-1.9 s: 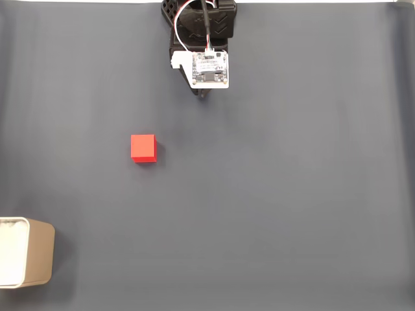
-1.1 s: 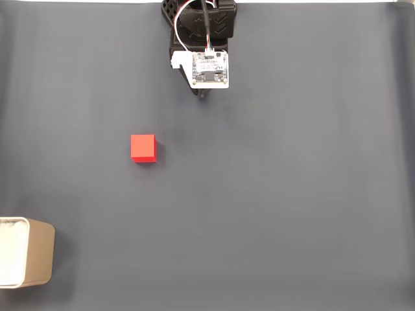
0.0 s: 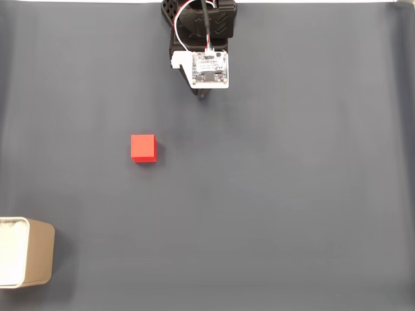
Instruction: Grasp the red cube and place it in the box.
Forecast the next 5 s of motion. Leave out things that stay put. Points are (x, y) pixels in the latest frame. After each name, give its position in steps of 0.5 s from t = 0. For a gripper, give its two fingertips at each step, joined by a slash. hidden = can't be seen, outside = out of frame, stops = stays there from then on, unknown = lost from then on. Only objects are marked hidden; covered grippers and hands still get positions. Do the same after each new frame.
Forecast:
black robot gripper: (197, 95)/(202, 97) (197, 100)/(203, 102) (198, 110)/(204, 112) (199, 115)/(206, 116) (189, 113)/(197, 114) (161, 114)/(169, 117) (129, 110)/(136, 114) (117, 113)/(134, 119) (109, 119)/(140, 127) (120, 130)/(160, 133) (127, 141)/(171, 142)

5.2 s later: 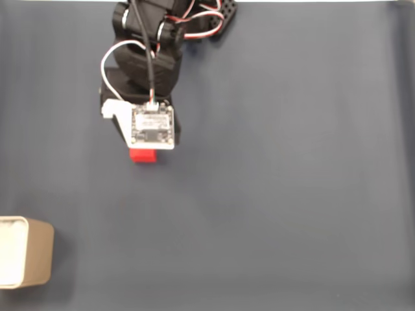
black robot gripper: (128, 144)/(174, 146) (122, 144)/(169, 149) (125, 146)/(173, 152) (129, 149)/(178, 154) (134, 150)/(183, 156) (136, 151)/(186, 156) (136, 151)/(186, 156) (136, 152)/(187, 156) (137, 152)/(188, 157) (139, 152)/(185, 156) (140, 152)/(173, 155)

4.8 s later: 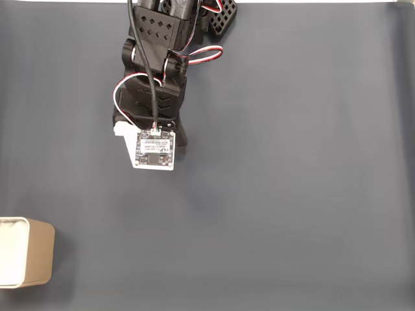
red cube: hidden hidden hidden (121, 130) (75, 155) (35, 188) (15, 215) (3, 235) (1, 239) stops
black robot gripper: (140, 152)/(178, 155) (141, 152)/(165, 155) (141, 143)/(167, 146) (114, 133)/(141, 145) (63, 154)/(90, 173) (24, 184)/(51, 207) (4, 209)/(31, 234) (0, 229)/(16, 256) (0, 232)/(10, 259) (0, 231)/(6, 257) (0, 230)/(2, 255)

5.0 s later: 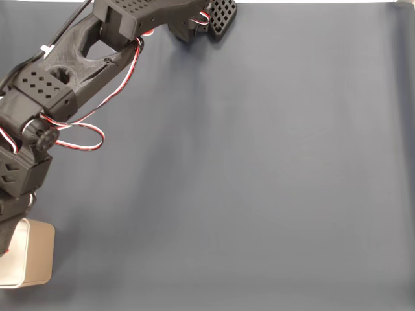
red cube: (0, 237) (0, 237) (0, 237) (12, 247) stops
black robot gripper: (0, 230)/(2, 255) (0, 230)/(2, 255) (0, 230)/(2, 255) (0, 229)/(10, 284) (0, 229)/(12, 289) (0, 229)/(2, 260) (0, 231)/(0, 244) (45, 225)/(54, 231) (101, 194)/(111, 199) (158, 158)/(166, 161) (195, 128)/(202, 131)

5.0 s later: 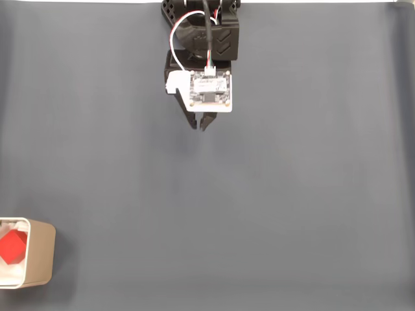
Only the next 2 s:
black robot gripper: (195, 128)/(202, 131) (194, 119)/(200, 121) (193, 106)/(199, 108) (193, 94)/(198, 96) (193, 95)/(198, 96)

